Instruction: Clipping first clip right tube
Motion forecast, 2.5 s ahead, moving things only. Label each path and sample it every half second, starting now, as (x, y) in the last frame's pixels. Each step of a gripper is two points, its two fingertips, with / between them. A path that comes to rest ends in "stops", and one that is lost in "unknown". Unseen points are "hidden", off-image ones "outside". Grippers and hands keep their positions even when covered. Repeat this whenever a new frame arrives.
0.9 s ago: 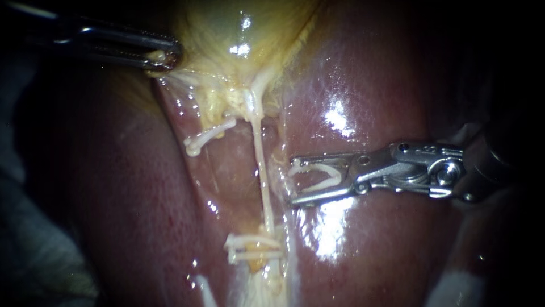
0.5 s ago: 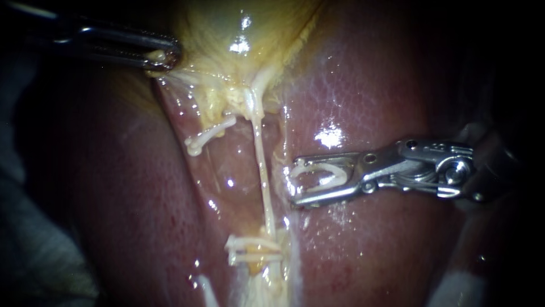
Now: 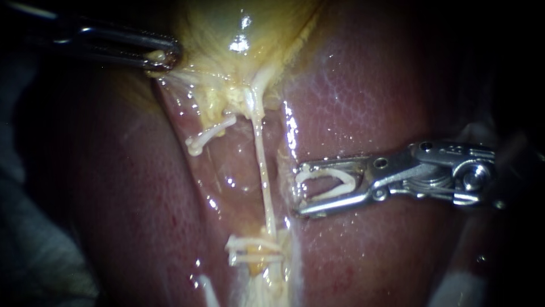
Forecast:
white surgical clip: (326, 183) (316, 189) (306, 195) (295, 205) (285, 217) (274, 229)
right gripper: (300, 168)/(299, 212) (290, 173)/(290, 218) (280, 178)/(282, 223) (269, 189)/(272, 235) (258, 202)/(261, 247) (246, 214)/(251, 260)

